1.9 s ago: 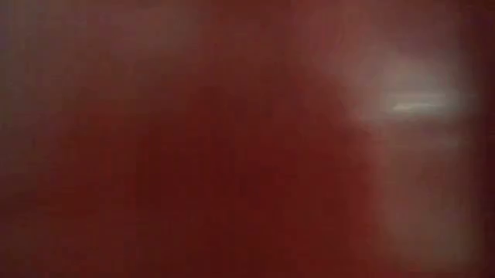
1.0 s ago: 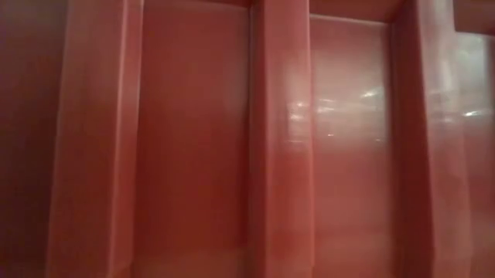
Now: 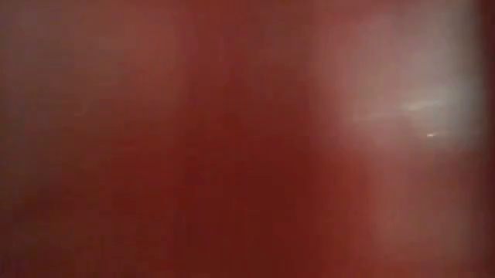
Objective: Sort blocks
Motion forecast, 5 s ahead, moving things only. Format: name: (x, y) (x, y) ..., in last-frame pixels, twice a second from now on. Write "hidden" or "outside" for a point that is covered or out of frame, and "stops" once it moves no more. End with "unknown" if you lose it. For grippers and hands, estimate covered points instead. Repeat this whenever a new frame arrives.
red plastic crate: (247, 139) (247, 138) (246, 137) (239, 128) (240, 131) (242, 134) (245, 136) (247, 139) (245, 139) (241, 136) (240, 135)

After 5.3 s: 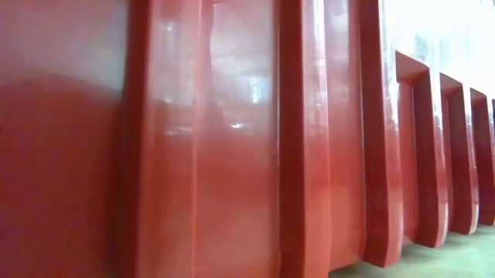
red plastic crate: (240, 135) (240, 135) (241, 136) (245, 137) (245, 137) (244, 137) (249, 111) (259, 66) (275, 66) (265, 75) (253, 104)

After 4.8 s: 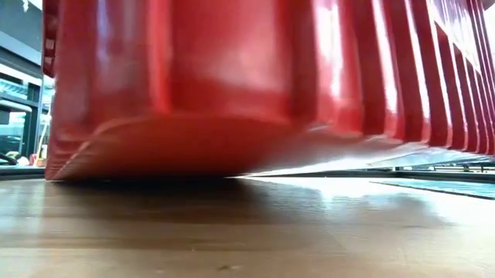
red plastic crate: (259, 81) (244, 137) (244, 137) (244, 137) (244, 137) (244, 137) (244, 137) (243, 137) (246, 137) stops

